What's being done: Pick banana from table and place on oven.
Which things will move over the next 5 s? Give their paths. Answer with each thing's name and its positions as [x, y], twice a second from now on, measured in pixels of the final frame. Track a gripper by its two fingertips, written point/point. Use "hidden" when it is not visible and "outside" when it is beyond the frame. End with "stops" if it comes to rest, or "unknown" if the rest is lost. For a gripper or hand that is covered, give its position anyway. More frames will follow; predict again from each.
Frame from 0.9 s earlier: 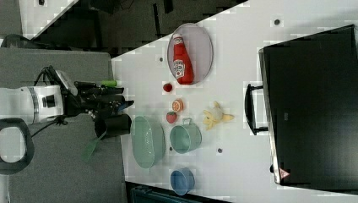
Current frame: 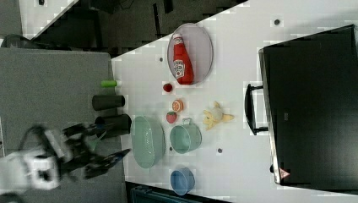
peeled toy banana: [216, 116] [216, 116] [216, 116] [216, 116] [214, 123] [194, 121] [174, 119] [155, 117] [234, 126] [290, 130] [297, 123]
black robot gripper: [105, 127]/[131, 149] [141, 122]/[163, 141] [177, 117]/[194, 133] [213, 112]/[225, 124] [214, 117]/[222, 123] [194, 113]/[203, 120] [174, 108]/[185, 117] [154, 104]/[166, 115] [231, 113]/[243, 126] [279, 118]/[291, 133] [269, 116]/[284, 132]

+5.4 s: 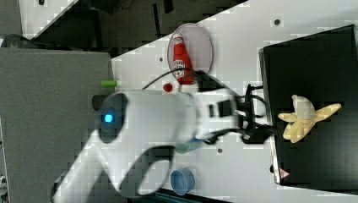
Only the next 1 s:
black robot gripper: [260, 113]/[277, 130] [163, 75]/[185, 93] [123, 99]/[132, 122]

